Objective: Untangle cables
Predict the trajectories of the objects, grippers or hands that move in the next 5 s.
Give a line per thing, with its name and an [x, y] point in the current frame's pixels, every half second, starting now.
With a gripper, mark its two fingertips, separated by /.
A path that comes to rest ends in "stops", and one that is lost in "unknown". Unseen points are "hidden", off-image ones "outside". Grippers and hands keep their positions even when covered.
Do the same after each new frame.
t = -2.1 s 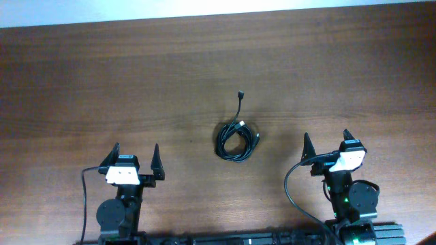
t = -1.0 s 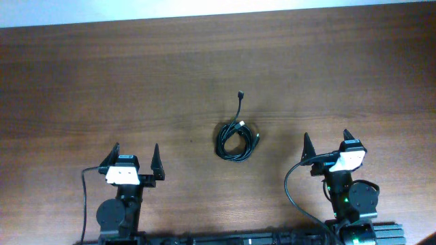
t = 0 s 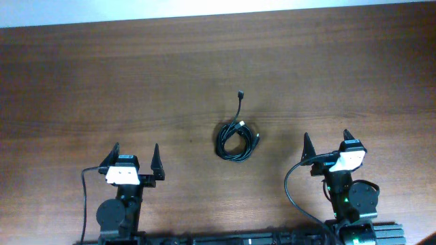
short black cable: [236, 139] [236, 139] [236, 139] [236, 139] [234, 138] [223, 136] [208, 131] [208, 127] [209, 123] [212, 125] [209, 128]
black USB cable: [236, 141] [236, 141] [236, 141] [236, 141] [234, 141] [223, 138] [209, 132] [209, 128] [210, 124] [213, 126] [210, 129]
long black cable: [236, 140] [236, 140] [236, 140] [236, 140] [234, 140] [223, 138] [209, 132] [209, 128] [210, 124] [213, 126] [211, 130]
robot's left gripper: [119, 145]/[156, 145] [125, 151]/[161, 153] [124, 143]/[160, 146] [139, 97]/[174, 101] [206, 126]/[230, 125] [193, 141]/[194, 140] [181, 139]/[195, 132] [183, 140]/[183, 140] [191, 136]/[191, 135] [208, 147]/[208, 146] [196, 141]/[196, 140]
robot's right gripper: [307, 134]/[342, 131] [307, 134]/[342, 131] [307, 134]/[342, 131] [307, 134]/[343, 131] [307, 134]/[342, 131] [307, 134]/[343, 131] [307, 134]/[342, 131] [307, 134]/[342, 131] [276, 155]/[288, 145] [216, 155]/[224, 145] [230, 143]/[230, 143]

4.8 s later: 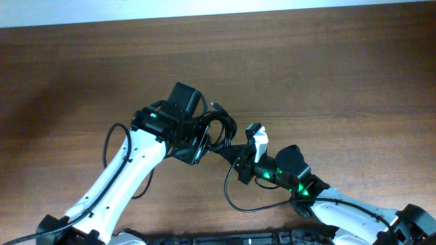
short black cable: [216, 128] [195, 127] [203, 130] [213, 133] [199, 128] [200, 128] [216, 127] [204, 125] [206, 114] [244, 120] [232, 121]
black USB cable: [217, 129] [196, 127] [204, 131] [216, 135] [203, 129] [205, 130] [221, 128] [208, 128] [208, 117] [244, 122] [234, 125]
long black cable: [217, 129] [199, 130] [207, 133] [217, 137] [212, 131] [211, 134] [226, 129] [215, 139] [214, 123] [242, 131] [235, 132]
robot's left gripper: [207, 149]/[207, 148] [180, 133]/[180, 132] [197, 141]/[197, 140] [203, 145]/[204, 144] [219, 158]/[220, 157] [170, 132]/[170, 131] [205, 146]/[205, 145] [200, 138]/[200, 137] [196, 111]/[197, 111] [187, 128]/[218, 121] [225, 125]/[225, 125]
robot's right gripper: [222, 148]/[223, 148] [212, 156]/[225, 144] [218, 154]/[225, 153] [218, 154]/[224, 155] [250, 123]/[250, 123] [223, 154]/[231, 152] [236, 137]/[242, 138] [238, 144]/[238, 144] [233, 148]/[248, 153] [274, 121]/[283, 127] [255, 91]/[262, 102]

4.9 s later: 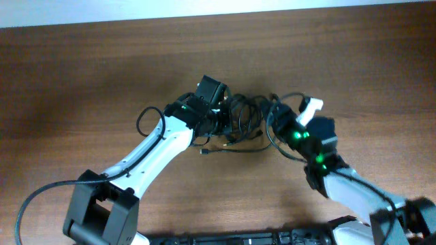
short black cable: [241, 118] [208, 129] [201, 128] [196, 122] [206, 115] [168, 92] [101, 86] [34, 80] [36, 92] [45, 104] [46, 110]
black USB cable: [243, 120] [208, 138] [202, 135] [200, 133] [209, 133] [211, 132] [243, 119] [274, 107] [272, 105] [272, 107] [276, 109]
long black cable: [242, 129] [215, 141] [210, 139] [208, 137] [211, 139] [219, 137] [246, 120] [273, 102] [271, 99] [271, 101] [276, 105]
robot's left gripper: [221, 125]/[230, 124] [186, 171]/[186, 171] [163, 115]/[190, 97] [182, 115]/[182, 115] [191, 88]/[191, 88] [118, 84]/[118, 84] [129, 82]/[129, 82] [5, 105]/[5, 105] outside [83, 56]/[101, 31] [256, 83]/[279, 100]
robot's right gripper: [261, 102]/[268, 112] [246, 106]/[256, 112] [246, 119]/[258, 124] [247, 125]/[260, 130] [198, 143]/[224, 136] [247, 107]/[265, 110] [179, 147]/[189, 135] [303, 99]/[304, 99] [274, 117]/[288, 118] [254, 103]/[281, 102] [344, 119]/[372, 145]

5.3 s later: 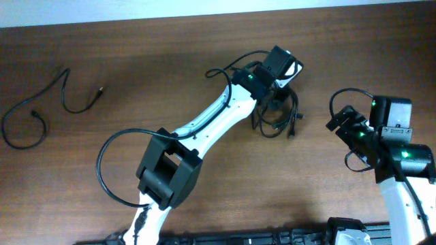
black USB cable: [276, 110] [244, 72] [216, 79] [167, 83] [165, 82] [148, 72] [107, 57] [136, 38] [167, 61] [174, 65] [181, 69]
long black cable: [276, 106] [242, 118] [213, 136] [205, 132] [214, 130] [285, 111] [292, 110] [289, 108] [284, 106] [280, 108] [277, 110]
robot's left gripper: [277, 89]/[278, 90] [242, 37]/[242, 37] [198, 10]/[198, 10] [101, 15]/[101, 15] [100, 24]/[100, 24] [6, 32]/[6, 32] outside [96, 27]/[96, 27] [103, 38]/[133, 20] [237, 133]/[266, 118] [238, 133]/[268, 124]
robot's right gripper: [334, 118]/[360, 144] [262, 95]/[287, 101] [251, 120]/[251, 120] [304, 111]/[305, 111] [205, 131]/[219, 115] [331, 117]/[332, 117] [343, 122]/[343, 122] [340, 116]/[340, 116] [291, 109]/[308, 114] [330, 113]/[354, 134] [328, 113]/[352, 133]

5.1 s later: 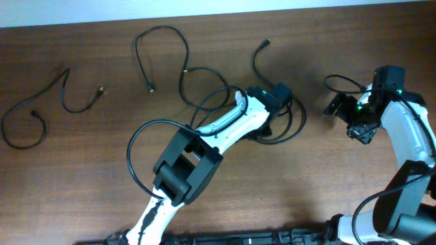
long black cable: [276, 110] [265, 125] [265, 125] [246, 124] [175, 137] [110, 164] [113, 169] [99, 166] [88, 164] [92, 153] [92, 152]
robot's left gripper: [234, 136]/[260, 130] [199, 114]/[230, 102] [254, 175]/[265, 157] [249, 162]/[252, 156] [98, 140]/[98, 140] [86, 174]/[84, 167] [173, 133]/[199, 120] [136, 87]/[136, 87] [110, 61]/[110, 61] [102, 144]/[115, 111] [111, 111]/[147, 101]

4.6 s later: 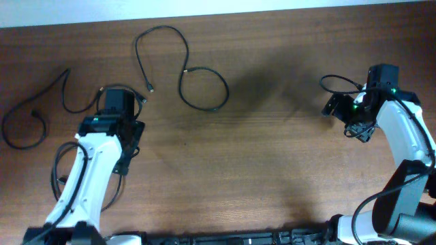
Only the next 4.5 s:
robot's left gripper: [116, 167]/[128, 135] [101, 116]/[140, 108] [111, 152]/[148, 142] [112, 158]/[149, 148] [112, 158]/[149, 148] [113, 159]/[150, 150] [115, 160]/[152, 151] [109, 144]/[144, 140] [114, 147]/[150, 144] [114, 147]/[150, 144]
robot's right gripper: [323, 112]/[349, 131] [325, 130]/[358, 139] [320, 146]/[355, 150] [288, 138]/[320, 117] [296, 140]/[331, 125] [297, 139]/[332, 128] [297, 139]/[332, 128] [298, 139]/[333, 128] [298, 139]/[333, 128] [311, 132]/[345, 132]

